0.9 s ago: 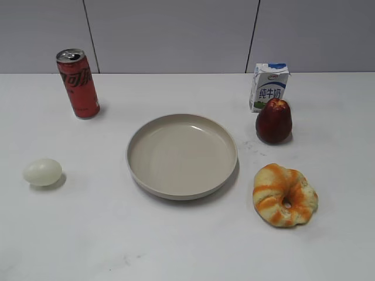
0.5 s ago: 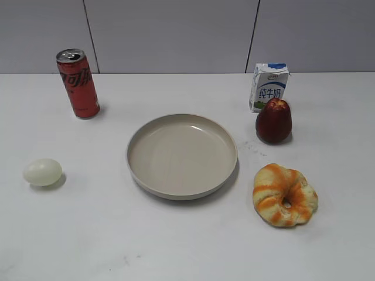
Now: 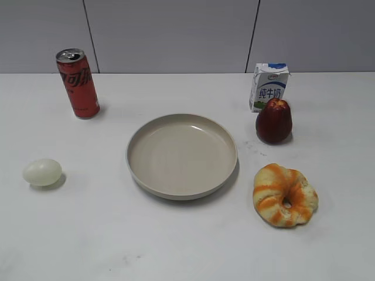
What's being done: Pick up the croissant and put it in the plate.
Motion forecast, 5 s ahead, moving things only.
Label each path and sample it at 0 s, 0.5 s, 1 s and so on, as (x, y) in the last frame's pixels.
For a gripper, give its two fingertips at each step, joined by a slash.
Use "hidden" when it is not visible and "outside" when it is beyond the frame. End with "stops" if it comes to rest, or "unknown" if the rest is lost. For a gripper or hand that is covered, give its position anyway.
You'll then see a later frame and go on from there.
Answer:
orange-striped ring croissant: (285, 195) (285, 195) (285, 195) (284, 194) (283, 197) (269, 144) (210, 113) (187, 146) (180, 159) stops
robot's right gripper: outside (312, 188)/(352, 194) (293, 196)/(330, 202) (290, 208)/(322, 212) (300, 207)/(304, 207) (304, 152)/(308, 152) (219, 112)/(222, 111) (196, 152)/(205, 149) (184, 125)/(212, 116) (245, 58)/(274, 57) (340, 22)/(374, 24)

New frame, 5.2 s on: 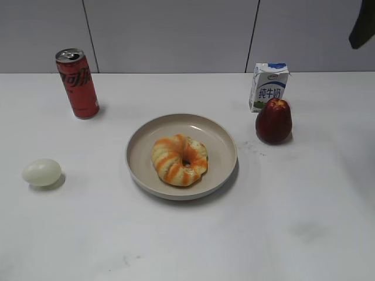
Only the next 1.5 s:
robot's right gripper: (360, 38)/outside outside outside outside

